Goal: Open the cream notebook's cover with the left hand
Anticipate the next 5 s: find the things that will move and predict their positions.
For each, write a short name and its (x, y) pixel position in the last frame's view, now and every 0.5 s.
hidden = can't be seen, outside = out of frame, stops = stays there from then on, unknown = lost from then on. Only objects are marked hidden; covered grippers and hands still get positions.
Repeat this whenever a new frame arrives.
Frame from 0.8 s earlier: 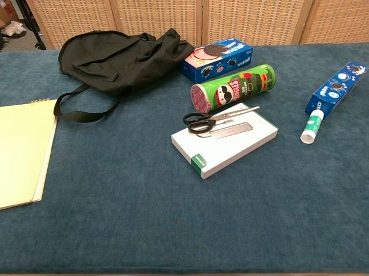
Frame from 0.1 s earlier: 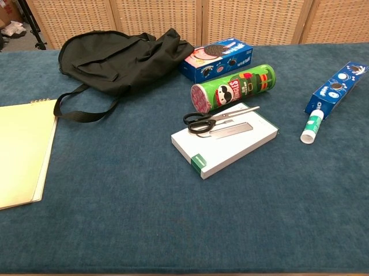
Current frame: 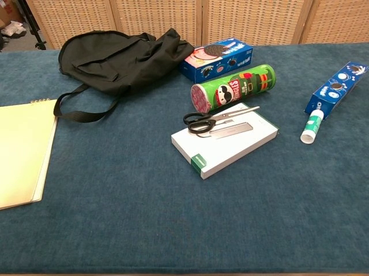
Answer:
cream spiral notebook: (23, 151) (23, 151) (23, 151) (23, 151) (23, 150) (22, 149) (23, 148) (24, 146) (24, 145) (27, 148) (31, 163)

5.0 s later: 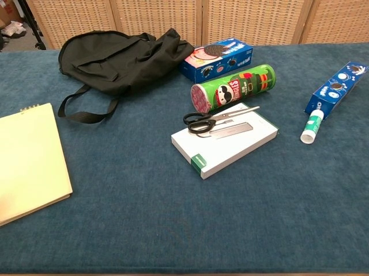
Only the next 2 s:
cream spiral notebook: (31, 163) (32, 193) (31, 185) (28, 166) (28, 170)

